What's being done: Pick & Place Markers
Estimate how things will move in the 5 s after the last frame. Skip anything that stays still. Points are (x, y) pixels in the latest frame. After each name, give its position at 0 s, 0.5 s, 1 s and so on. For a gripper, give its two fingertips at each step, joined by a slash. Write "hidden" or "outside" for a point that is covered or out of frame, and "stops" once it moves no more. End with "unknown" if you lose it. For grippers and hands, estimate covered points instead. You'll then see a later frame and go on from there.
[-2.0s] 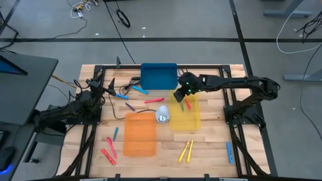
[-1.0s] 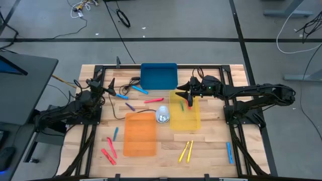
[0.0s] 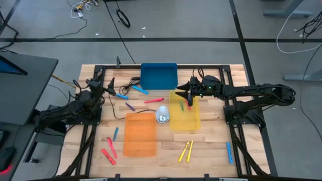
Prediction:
robot's left gripper: (104, 73)/(115, 78) (109, 75)/(119, 81) (110, 75)/(119, 81) (114, 78)/(122, 84) (116, 79)/(124, 86) (118, 80)/(125, 87) (111, 73)/(119, 81) (108, 71)/(115, 78) (104, 80)/(113, 83) (101, 97)/(113, 95) (103, 109)/(117, 107)
robot's right gripper: (175, 92)/(176, 88) (180, 92)/(180, 87) (191, 92)/(192, 88) (196, 91)/(197, 86) (199, 90)/(201, 86) (203, 89)/(204, 84) stops

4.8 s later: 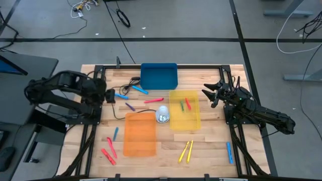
robot's left gripper: (103, 105)/(116, 103) (102, 113)/(116, 112) (99, 121)/(114, 122) (98, 125)/(113, 127) (96, 126)/(110, 128) (102, 129)/(115, 131) (105, 131)/(118, 133) (107, 132)/(120, 133) stops

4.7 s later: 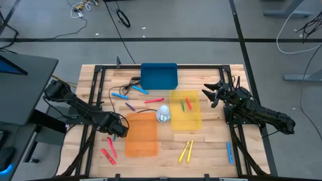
blue crayon: (115, 134) hidden hidden hidden hidden hidden hidden (119, 111) (130, 101) (150, 89) (167, 79)
robot's left gripper: (109, 132)/(121, 135) (108, 134)/(120, 136) (109, 134)/(116, 136) (113, 136)/(114, 136) (112, 134)/(113, 135) (112, 128)/(113, 128) (114, 121)/(115, 122) (116, 116)/(117, 117) (129, 105)/(130, 105) (150, 90)/(151, 91) (169, 80)/(170, 81)

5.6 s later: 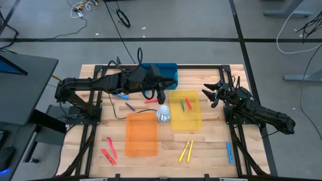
blue crayon: (176, 78) (176, 81) (176, 81) (176, 81) (176, 81) (177, 82) (178, 83) (178, 86) (182, 105) (187, 119) (188, 120)
robot's left gripper: (176, 80)/(176, 81) (176, 82)/(177, 84) (176, 82)/(177, 83) (176, 83)/(177, 84) (178, 83)/(178, 84) (178, 83)/(178, 84) (178, 84)/(178, 85) (178, 89)/(178, 90) stops
robot's right gripper: (202, 90)/(204, 85) (202, 90)/(204, 85) (202, 90)/(204, 85) (205, 89)/(206, 83) (207, 81)/(207, 75) (196, 85)/(193, 76) (184, 91)/(181, 81) (179, 89)/(178, 78) (176, 92)/(175, 82) (177, 95)/(175, 86) (177, 95)/(175, 86)

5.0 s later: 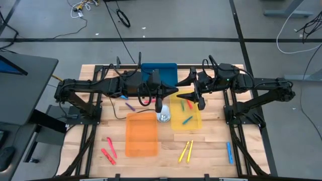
robot's left gripper: (178, 90)/(178, 90) (178, 92)/(178, 92) (173, 91)/(174, 97) (163, 82)/(166, 85) (153, 77)/(156, 80) (143, 73)/(145, 79) (129, 78)/(127, 85) (122, 81)/(117, 87) (122, 88)/(117, 93) (126, 95)/(122, 100) (129, 99)/(125, 104)

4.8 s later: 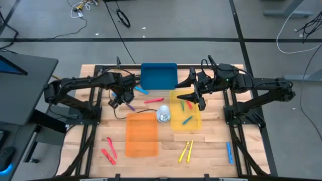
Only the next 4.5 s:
purple crayon: (130, 107) (130, 107) (130, 107) (130, 107) (130, 107) (132, 106) (137, 103) (143, 96) (148, 88) (150, 85)
robot's left gripper: (129, 98)/(125, 103) (131, 100)/(127, 105) (132, 102)/(129, 107) (131, 104)/(128, 108) (130, 107)/(129, 108) (131, 105)/(131, 106) (138, 104)/(138, 105) (142, 98)/(142, 99) (149, 88)/(149, 89) (151, 85)/(151, 86)

